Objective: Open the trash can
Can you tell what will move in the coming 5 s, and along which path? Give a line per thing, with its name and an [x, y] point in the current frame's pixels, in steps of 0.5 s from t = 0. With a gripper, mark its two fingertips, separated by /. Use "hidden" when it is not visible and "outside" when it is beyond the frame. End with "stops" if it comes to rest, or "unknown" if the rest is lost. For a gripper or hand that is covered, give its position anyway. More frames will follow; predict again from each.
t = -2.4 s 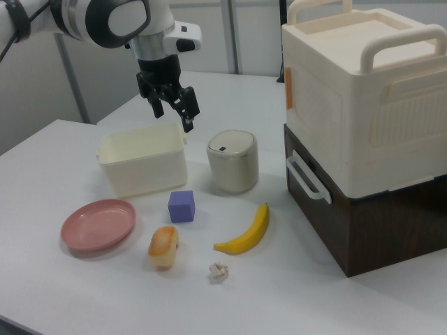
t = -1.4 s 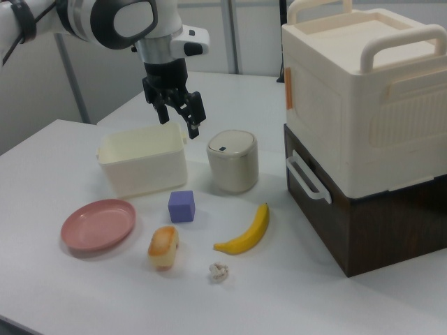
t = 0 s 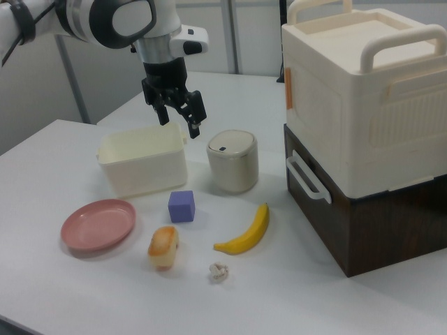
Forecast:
gripper: [195, 136]/[167, 124] [195, 136]/[167, 124] [197, 136]/[168, 126] [191, 144]/[168, 139] [194, 167]/[193, 167] [214, 176]/[214, 176] [225, 166]/[225, 166] [224, 151]/[224, 151] [232, 142]/[231, 142] [224, 144]/[224, 144] [225, 138]/[224, 138]

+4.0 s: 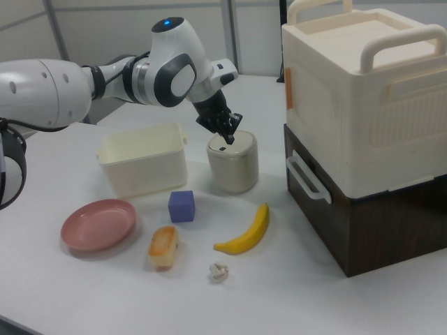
gripper: [232, 142]/[231, 142] [224, 144]/[224, 144] [225, 138]/[224, 138] [227, 142]/[226, 142] [224, 147]/[224, 147] [224, 147]/[223, 147] [225, 147]/[225, 147] [224, 146]/[223, 146] [225, 148]/[225, 148] [225, 149]/[224, 149] [222, 141]/[222, 141]

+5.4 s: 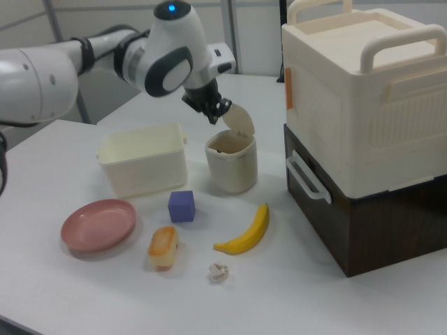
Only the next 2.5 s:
gripper: [215, 121]/[214, 121] [182, 97]/[182, 97] [144, 98]/[130, 94] [169, 121]/[132, 110] [184, 136]/[149, 127] [186, 142]/[152, 132]

